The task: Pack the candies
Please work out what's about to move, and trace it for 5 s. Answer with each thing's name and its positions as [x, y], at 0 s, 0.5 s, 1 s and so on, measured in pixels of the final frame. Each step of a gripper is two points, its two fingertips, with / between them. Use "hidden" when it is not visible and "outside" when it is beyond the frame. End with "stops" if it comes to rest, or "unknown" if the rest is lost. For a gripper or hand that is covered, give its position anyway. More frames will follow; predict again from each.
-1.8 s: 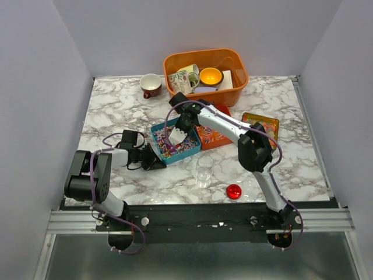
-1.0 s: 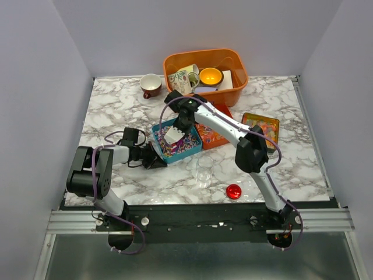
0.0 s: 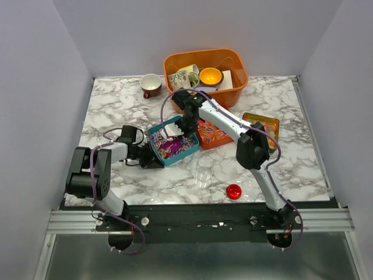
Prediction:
purple scoop: [180, 141] [181, 142] [181, 145] [181, 143] [183, 141] [187, 137] [190, 129] [216, 129] [230, 139] [233, 141] [228, 149]
robot's left gripper: [164, 165]/[164, 165] [160, 157]/[160, 157] [160, 152]/[160, 152] [156, 146]/[156, 146] [150, 138]/[150, 138] [145, 137]/[146, 137] [143, 131]/[144, 131] [144, 121]/[145, 121] [145, 121]/[146, 121] [145, 124]/[146, 124] [145, 124]/[146, 124]
robot's right gripper: [185, 139]/[182, 135] [186, 140]/[183, 137] [187, 145]/[185, 141] [187, 143]/[185, 139] [190, 140]/[188, 137] [192, 138]/[191, 135] [198, 131]/[198, 127] [228, 127]/[228, 122] [244, 141]/[243, 136] [245, 140]/[244, 135] [242, 145]/[239, 140]

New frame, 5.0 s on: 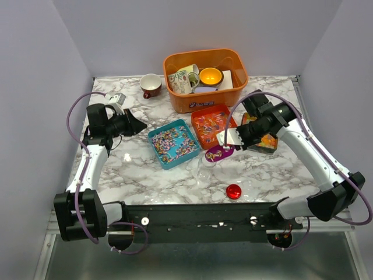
purple scoop: [228, 149] [226, 149] [224, 147] [224, 141] [212, 136] [200, 131] [198, 129] [197, 128] [196, 127] [190, 126] [185, 128]
robot's left gripper: [145, 124]/[146, 124] [145, 124]/[146, 124] [145, 123]/[146, 123] [147, 120]/[149, 120] [165, 125]/[169, 127] [170, 129]/[175, 132] [179, 129]/[179, 129] [179, 129]/[179, 129] [179, 129]/[179, 129] [139, 118]/[143, 117] [140, 159]/[140, 159]
robot's right gripper: [242, 145]/[239, 140] [242, 142]/[239, 137] [237, 141]/[234, 136] [240, 138]/[237, 133] [227, 138]/[225, 133] [209, 130]/[208, 124] [206, 128]/[205, 123] [206, 130]/[205, 122] [204, 130]/[203, 123] [197, 115]/[194, 109] [196, 122]/[192, 117]

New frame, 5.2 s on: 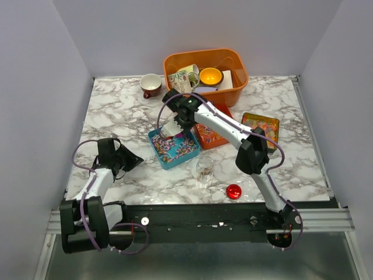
purple scoop: [184, 129] [176, 136] [175, 139] [178, 138] [184, 134] [194, 128] [214, 146] [230, 159] [231, 152] [230, 150] [227, 151]
robot's left gripper: [142, 159]/[142, 159] [154, 156]/[154, 156] [158, 152]/[158, 152] [157, 153]/[157, 153] [157, 151]/[159, 151] [152, 139]/[156, 138] [137, 145]/[146, 144] [134, 142]/[143, 141] stops
robot's right gripper: [195, 120]/[192, 116] [189, 126]/[185, 122] [185, 137]/[183, 132] [188, 142]/[186, 138] [189, 137]/[188, 133] [201, 133]/[200, 128] [224, 147]/[222, 141] [243, 156]/[241, 150] [246, 147]/[244, 141] [245, 142]/[242, 137] [244, 142]/[241, 138]

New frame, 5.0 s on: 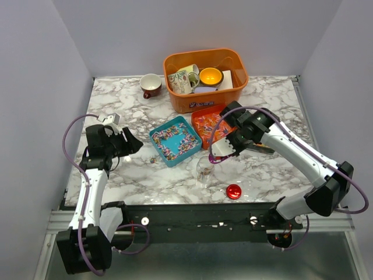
purple scoop: [227, 151] [225, 151] [224, 150] [223, 149] [222, 147] [226, 147] [224, 147] [216, 138] [208, 128] [211, 116] [254, 122]
robot's left gripper: [133, 145]/[142, 143] [133, 146]/[142, 144] [133, 146]/[142, 144] [132, 145]/[142, 143] [132, 145]/[142, 143] [133, 145]/[142, 143] [133, 144]/[142, 142] [154, 134]/[160, 135] [177, 118]/[177, 118] [194, 118]/[194, 118] [192, 103]/[193, 104]
robot's right gripper: [244, 142]/[241, 138] [243, 139]/[240, 134] [241, 139]/[237, 134] [240, 138]/[236, 133] [237, 138]/[233, 134] [238, 139]/[234, 135] [235, 140]/[230, 136] [232, 124]/[230, 118] [221, 131]/[221, 125] [213, 121]/[213, 115] [263, 124]/[265, 119]

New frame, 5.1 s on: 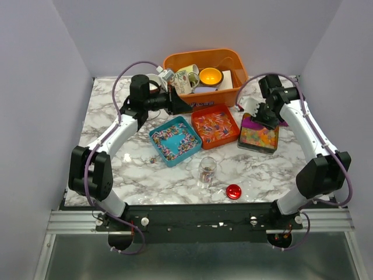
purple scoop: [261, 123] [273, 118] [274, 119] [274, 124] [272, 127] [271, 131] [269, 134] [267, 140] [262, 145] [254, 144] [251, 146]
metal tin of colourful candies: [259, 133] [259, 133] [259, 133] [259, 133] [259, 134] [258, 139] [258, 141] [257, 142] [257, 143] [253, 145] [249, 148]
robot's left gripper: [191, 107]/[192, 108] [187, 124]/[188, 125] [178, 128]/[179, 129] [177, 129]/[178, 130] [176, 134]/[177, 134] [176, 134]/[177, 135] [176, 133]/[177, 134] [176, 132]/[178, 133] [176, 134]/[177, 135] [176, 131]/[177, 132] [170, 130]/[172, 131]
robot's right gripper: [268, 127]/[270, 122] [287, 120]/[287, 115] [288, 118]/[287, 113] [289, 121]/[288, 117] [286, 123]/[285, 118] [286, 127]/[283, 123] [284, 129]/[281, 125] [282, 134]/[279, 129] [275, 142]/[273, 138] [264, 143]/[263, 139] [256, 149]/[254, 144]

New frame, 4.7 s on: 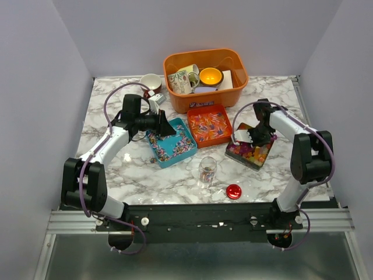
purple scoop: [252, 145] [250, 146] [250, 140] [250, 132] [242, 139] [236, 144] [231, 147] [227, 149] [226, 148] [227, 145] [214, 140]
robot's left gripper: [174, 131]/[176, 132] [167, 132]/[169, 133] [167, 132]/[169, 134] [165, 130]/[168, 133] [152, 131]/[160, 134] [137, 137]/[152, 139] [129, 138]/[146, 139] [125, 138]/[143, 139] [124, 139]/[142, 139] [128, 138]/[145, 138] [172, 133]/[172, 133]
robot's right gripper: [258, 146]/[256, 142] [256, 149]/[255, 145] [264, 149]/[264, 144] [260, 141]/[260, 136] [246, 143]/[244, 138] [250, 139]/[248, 134] [244, 141]/[242, 136] [245, 139]/[242, 135] [244, 138]/[240, 133] [244, 132]/[240, 128] [229, 135]/[227, 129]

